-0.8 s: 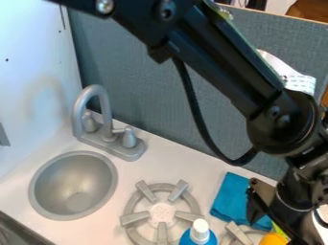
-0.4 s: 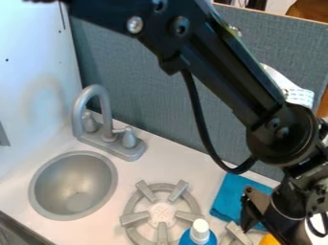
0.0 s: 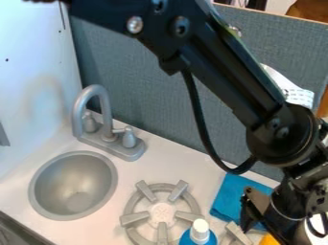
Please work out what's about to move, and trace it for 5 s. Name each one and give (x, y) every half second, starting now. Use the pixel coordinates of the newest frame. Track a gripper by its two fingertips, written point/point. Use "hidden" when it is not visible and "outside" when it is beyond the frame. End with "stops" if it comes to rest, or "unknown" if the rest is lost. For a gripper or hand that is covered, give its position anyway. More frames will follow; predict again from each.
orange toy carrot with green leaves: (273, 241) (273, 241) (274, 242) (276, 243) (261, 219) (234, 184) (192, 161) (171, 152) (162, 153) (156, 158) (158, 163)
black robot gripper: (244, 232)/(282, 243) (252, 239)/(287, 243) (257, 243)/(288, 243) (257, 243)/(284, 243) (244, 216)/(272, 224) (220, 179)/(249, 192) (179, 160)/(205, 165) (159, 153)/(182, 154) (150, 155)/(174, 154) (142, 157)/(167, 156) (133, 161)/(165, 161)

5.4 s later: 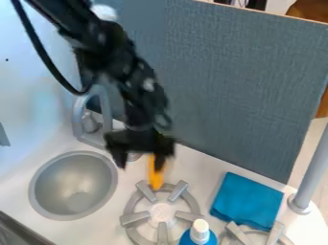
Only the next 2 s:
black robot gripper: (121, 168)/(158, 171) (126, 189)/(162, 197) stops

